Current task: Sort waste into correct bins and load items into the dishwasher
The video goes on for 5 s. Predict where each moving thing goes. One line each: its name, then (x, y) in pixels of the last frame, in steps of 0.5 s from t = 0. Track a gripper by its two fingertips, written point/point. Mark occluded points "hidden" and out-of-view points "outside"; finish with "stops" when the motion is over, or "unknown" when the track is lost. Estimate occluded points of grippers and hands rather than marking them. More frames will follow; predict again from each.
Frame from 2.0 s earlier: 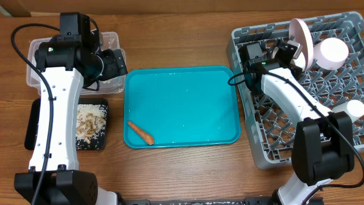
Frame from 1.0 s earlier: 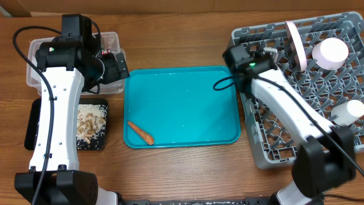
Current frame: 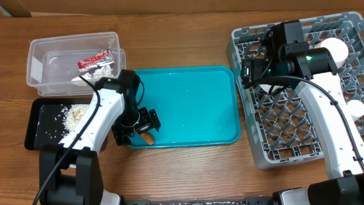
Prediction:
orange carrot: (141, 133) (141, 133) (141, 133) (134, 128) (126, 121) (71, 120) (64, 126) (60, 130) (60, 130) hidden hidden
robot's left gripper: (132, 144)/(157, 131) (135, 140)/(156, 128) (138, 141)/(152, 132) (144, 136)/(146, 135) (127, 122)/(130, 120) (70, 123)/(72, 120) (64, 131)/(65, 129) (63, 142)/(71, 128) (53, 96)/(67, 81) (98, 115)/(125, 110) (84, 106)/(118, 101)
robot's right gripper: (242, 76)/(272, 76) (242, 76)/(272, 76) (242, 77)/(272, 77) (243, 77)/(272, 77) (243, 77)/(272, 77) (243, 78)/(272, 78) (243, 80)/(273, 80) (243, 80)/(273, 80) (239, 56)/(268, 58) (238, 69)/(265, 70) (261, 74)/(291, 74)

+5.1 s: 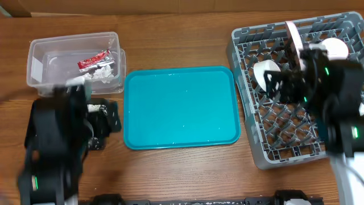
robot's left gripper: (81, 110)/(115, 104) (82, 135)/(114, 124) (84, 143)/(115, 132) (84, 143)/(115, 132) (84, 143)/(116, 132) (84, 143)/(116, 132) (84, 143)/(116, 132) (84, 143)/(116, 132) (80, 133)/(112, 124) (90, 121)/(121, 118) (96, 121)/(126, 120)
robot's right gripper: (265, 75)/(297, 74) (266, 94)/(298, 94) (262, 96)/(292, 96) (269, 80)/(305, 75) (269, 106)/(303, 102) (262, 116)/(293, 113) stops

